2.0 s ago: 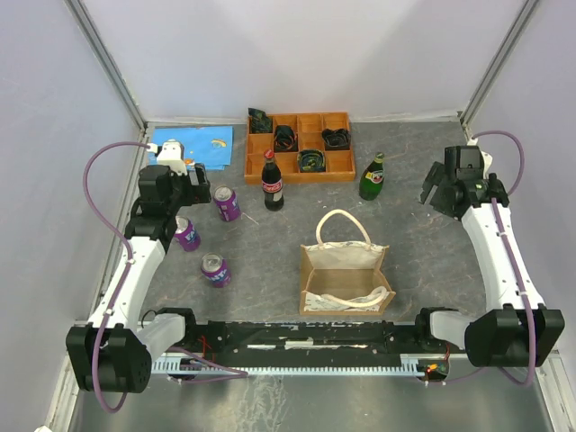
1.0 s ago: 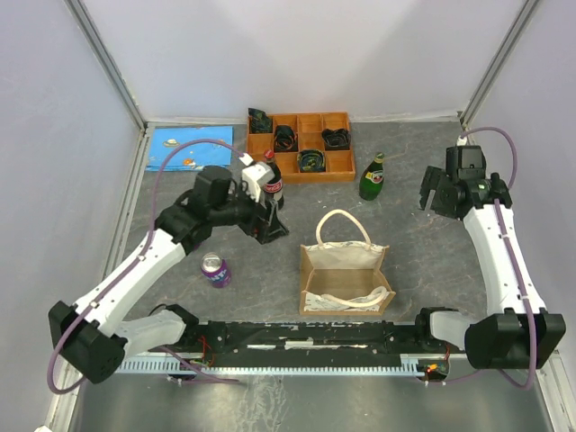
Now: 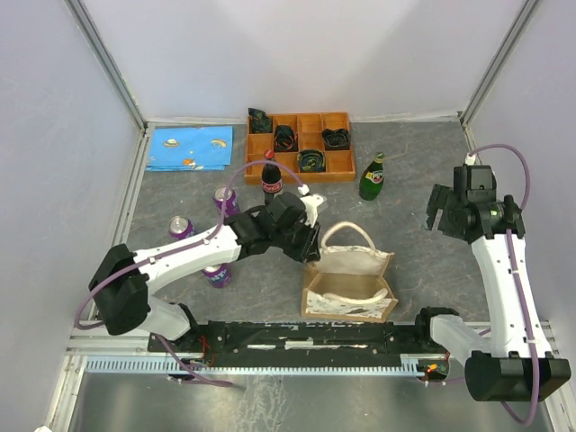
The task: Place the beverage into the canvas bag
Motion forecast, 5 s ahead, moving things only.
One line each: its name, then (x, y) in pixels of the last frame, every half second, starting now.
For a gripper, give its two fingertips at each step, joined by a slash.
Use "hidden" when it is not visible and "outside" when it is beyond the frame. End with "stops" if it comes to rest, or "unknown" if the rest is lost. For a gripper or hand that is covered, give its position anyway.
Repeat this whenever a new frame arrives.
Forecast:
canvas bag: (348, 278) (328, 263) (326, 254) (330, 249) (330, 250) (335, 249) (338, 244) (335, 238) (328, 234) (325, 241) (324, 245)
robot's left gripper: (314, 255)/(319, 258) (318, 224)/(318, 224) (324, 215)/(324, 215) (331, 209)/(331, 209) (331, 211)/(331, 211) (331, 208)/(333, 213) (303, 151)/(319, 161) (282, 149)/(300, 156) (269, 153)/(286, 159) (262, 164)/(279, 170) (250, 166)/(270, 172)
robot's right gripper: (432, 226)/(468, 236) (405, 221)/(434, 222) (384, 221)/(406, 217) (371, 232)/(389, 228) (358, 232)/(376, 228) (355, 240)/(355, 240) (367, 237)/(367, 237) (357, 234)/(357, 234) (359, 232)/(359, 232) (349, 246)/(349, 246) (336, 244)/(366, 252)

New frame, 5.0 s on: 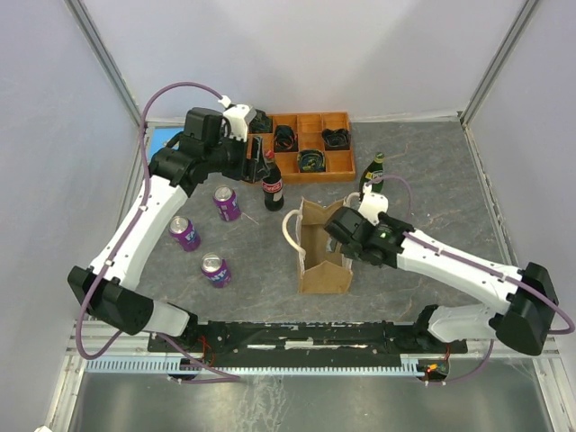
purple soda can: (227, 203) (227, 203) (227, 203) (227, 203) (227, 203) (227, 205) (227, 159) (288, 133) (327, 179) (332, 216) (329, 222)
robot's left gripper: (248, 166)/(268, 172) (219, 184)/(245, 189) (213, 179)/(240, 186) (211, 188)/(237, 194) (214, 197)/(234, 203) (215, 198)/(234, 203) (213, 150)/(234, 156) (271, 122)/(289, 134) (310, 172)/(324, 188) (321, 200)/(331, 219) (320, 208)/(329, 227)
robot's right gripper: (335, 243)/(366, 251) (347, 211)/(381, 223) (363, 219)/(398, 231) (363, 220)/(398, 231) (363, 221)/(398, 233) (364, 223)/(399, 234) (361, 223)/(396, 233) (362, 221)/(397, 232) (379, 220)/(414, 234) (391, 218)/(426, 234) (395, 219)/(431, 236)

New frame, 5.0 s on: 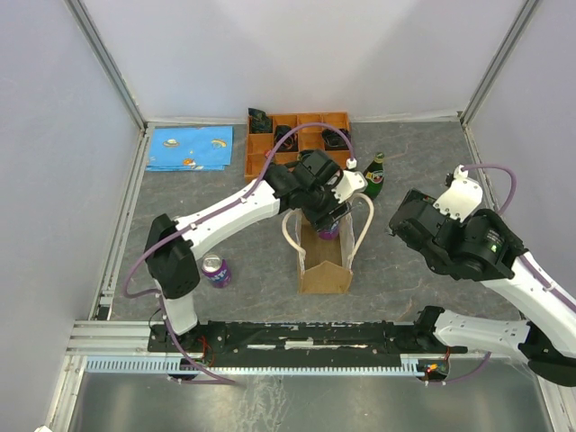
robot's left gripper: (319, 208)/(329, 227) (323, 212)/(333, 230) (326, 215)/(336, 232) (330, 215)/(341, 232) (330, 209)/(345, 231) (326, 184)/(346, 207) (181, 154)/(213, 156) (163, 209)/(191, 202) (170, 231)/(196, 225) (173, 232)/(194, 227) (174, 238)/(193, 234)
robot's right gripper: (395, 219)/(431, 236) (402, 221)/(438, 238) (407, 222)/(442, 240) (407, 223)/(442, 241) (407, 223)/(443, 241) (403, 221)/(438, 239) (395, 220)/(430, 235) (393, 222)/(429, 237) (398, 226)/(434, 241) stops

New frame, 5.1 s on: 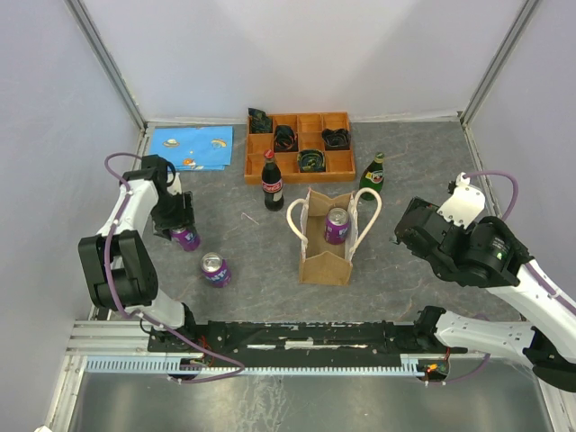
purple soda can: (184, 234) (210, 173) (316, 138) (336, 198) (330, 219) (317, 223) (315, 226) stops
robot's left gripper: (173, 238)/(194, 233) (189, 168)/(211, 167) (294, 134)/(313, 149) (320, 200)/(332, 218) (311, 209)/(320, 230) (305, 215)/(312, 236) (304, 217)/(311, 237) (306, 220)/(312, 239) (306, 213)/(315, 239) (309, 199)/(321, 226) (260, 142)/(286, 161)
robot's right gripper: (399, 228)/(434, 243) (397, 227)/(432, 242) (396, 226)/(431, 241) (403, 229)/(438, 245) (409, 231)/(444, 247) (410, 229)/(445, 246) (411, 226)/(446, 244) (414, 224)/(448, 244) (414, 224)/(448, 244) (413, 224)/(447, 244) (408, 226)/(444, 243)

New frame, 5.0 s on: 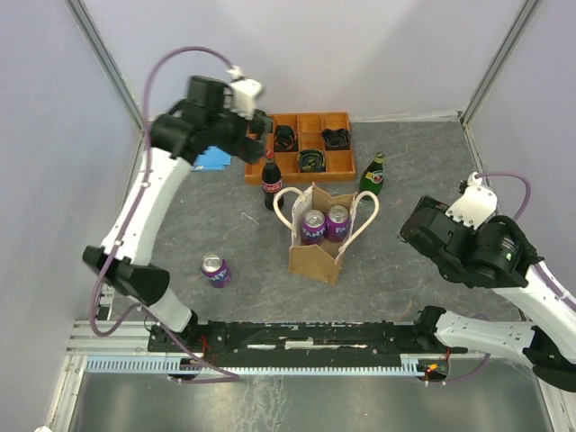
purple soda can: (215, 270) (215, 270) (215, 270) (215, 270) (221, 247) (241, 170) (293, 168) (333, 210) (336, 232) (335, 238) hidden
robot's left gripper: (239, 138)/(267, 154) (199, 216)/(220, 240) (202, 246)/(219, 271) (207, 252)/(222, 276) (208, 260)/(219, 277) (221, 182)/(237, 200) (309, 158)/(322, 181) (325, 210)/(333, 233) (329, 219)/(336, 242) (326, 226)/(332, 248) (328, 226)/(335, 247)
robot's right gripper: (407, 226)/(443, 242) (386, 224)/(423, 236) (380, 223)/(417, 235) (382, 223)/(419, 235) (386, 225)/(423, 237) (387, 225)/(424, 237) (391, 224)/(428, 238) (411, 226)/(446, 244) (416, 225)/(450, 245) stops

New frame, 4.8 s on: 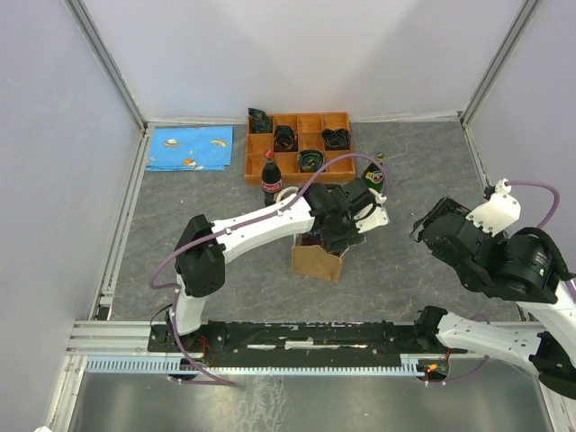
robot's left gripper: (328, 224)/(335, 246) (329, 227)/(335, 249) (331, 218)/(340, 247) (333, 209)/(344, 240) (311, 146)/(333, 172) (256, 151)/(282, 164) (254, 166)/(280, 177) (252, 166)/(279, 178) (260, 158)/(286, 168) (274, 158)/(284, 162) (272, 165)/(283, 170)
robot's right gripper: (416, 223)/(450, 243) (415, 222)/(449, 242) (414, 222)/(448, 242) (413, 222)/(447, 242) (410, 222)/(445, 241) (403, 226)/(439, 242) (400, 228)/(436, 243) (395, 229)/(432, 243) (392, 227)/(429, 241) stops

